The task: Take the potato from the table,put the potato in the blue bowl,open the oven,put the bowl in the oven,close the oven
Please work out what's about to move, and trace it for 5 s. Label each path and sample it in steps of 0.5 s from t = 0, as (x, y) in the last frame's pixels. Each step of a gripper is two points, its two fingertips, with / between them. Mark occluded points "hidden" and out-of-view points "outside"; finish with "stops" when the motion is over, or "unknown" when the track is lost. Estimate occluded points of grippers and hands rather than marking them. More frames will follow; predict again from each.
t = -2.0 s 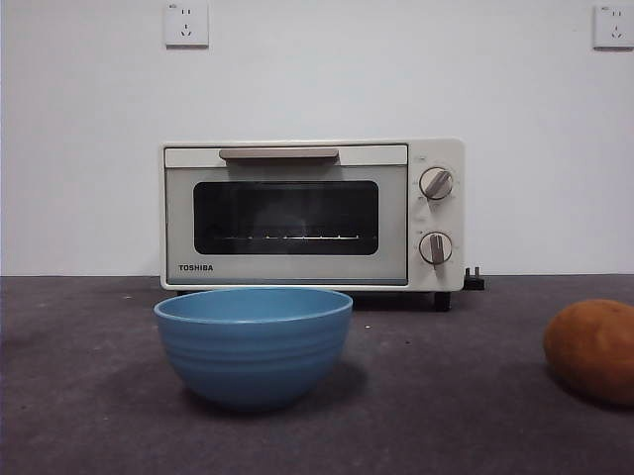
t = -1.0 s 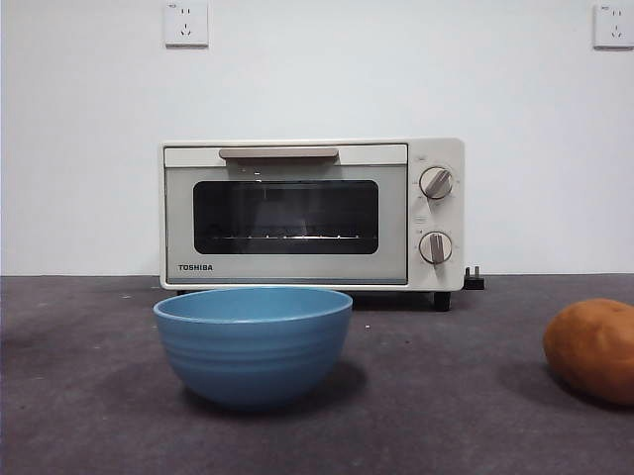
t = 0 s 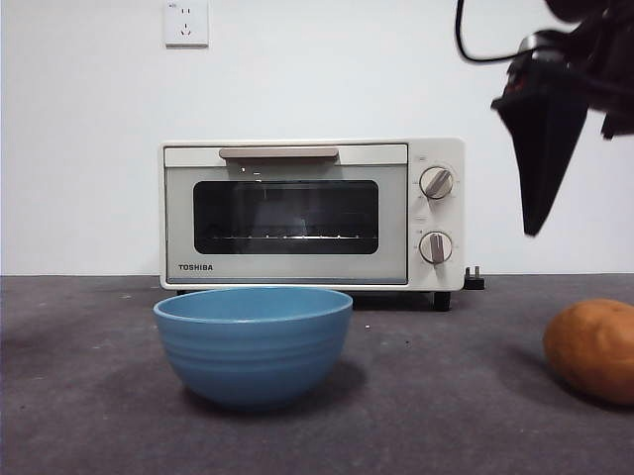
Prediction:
brown potato: (600, 352) (600, 351) (592, 287) (374, 214) (259, 284) (258, 288) (258, 332) stops
left gripper: outside outside outside outside outside outside outside (111, 138)/(117, 133) (220, 96)/(224, 92) (241, 139)/(245, 136) (245, 149)/(249, 146)
right gripper: (531, 235)/(632, 242) (539, 345)/(632, 355) (546, 291)/(626, 294) (326, 212)/(415, 217) (206, 288)/(306, 284) (203, 290)/(304, 287) (189, 277)/(322, 301) (357, 52)/(406, 63) (552, 6)/(558, 6) outside outside

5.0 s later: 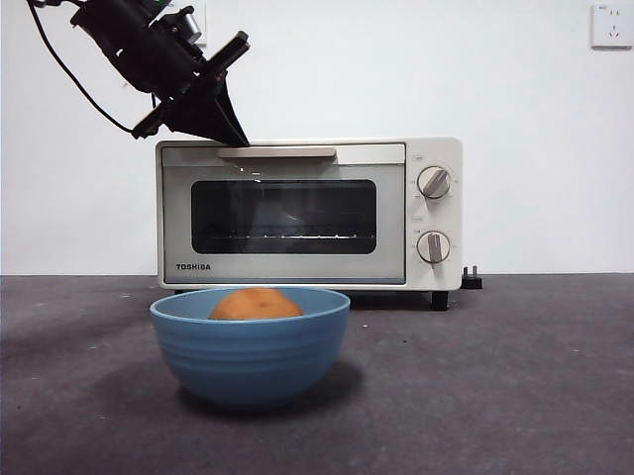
brown potato: (258, 332) (258, 332) (258, 332) (258, 332) (258, 332) (258, 332) (258, 332) (258, 332) (262, 246) (242, 168) (274, 192)
blue bowl: (254, 346) (254, 346) (254, 346) (254, 346) (254, 346) (254, 346) (254, 346) (254, 346) (259, 256) (242, 174) (272, 199)
oven door with glass window: (286, 215) (285, 216) (277, 232) (271, 280) (271, 291) stops
left gripper: (245, 148)/(249, 145) (250, 154)/(256, 152) (249, 202)/(255, 199) (179, 290)/(186, 287) (129, 238)/(136, 236) outside outside outside outside outside outside
right gripper: outside outside outside outside outside (421, 136)/(429, 143) (355, 224)/(402, 247) (325, 312)/(382, 340) (337, 258)/(346, 269) (301, 181)/(306, 187) (317, 204)/(322, 209)

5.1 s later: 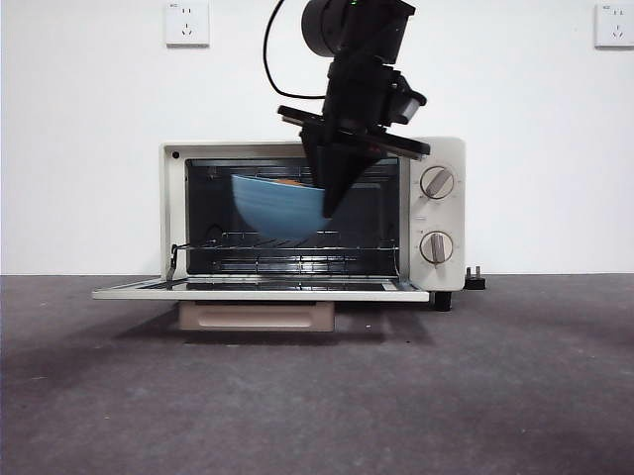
brown potato: (284, 201) (320, 207) hidden hidden hidden hidden hidden hidden hidden hidden hidden
blue bowl: (281, 208) (319, 213) (328, 216) (332, 217) (333, 217) (333, 217) (333, 217) (333, 217) (333, 217) (333, 215) (333, 210)
oven door with glass window: (271, 291) (271, 291) (271, 291) (271, 291) (271, 291) (271, 291) (271, 291) (271, 291) (271, 291) (271, 287) (273, 261)
left gripper: outside outside outside outside outside outside (48, 140)/(56, 135) (54, 240)/(62, 235) (70, 305)/(76, 301) (95, 320)/(100, 316) (124, 271)/(128, 268)
right gripper: (323, 213)/(328, 218) (355, 215)/(360, 219) (351, 205)/(377, 220) (367, 185)/(396, 196) (385, 51)/(418, 60) outside outside outside outside outside outside

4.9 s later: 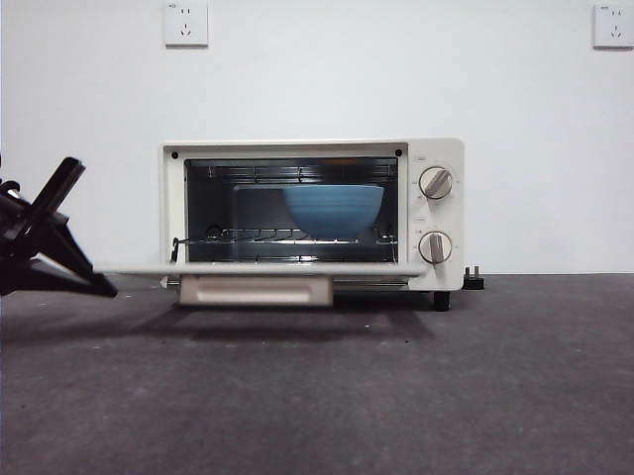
oven door with glass window: (271, 276) (279, 222) (286, 215) stops
left gripper: (112, 296)/(117, 292) (153, 209)/(157, 207) (182, 139)/(186, 138) (165, 117)/(169, 115) outside outside outside outside outside outside outside

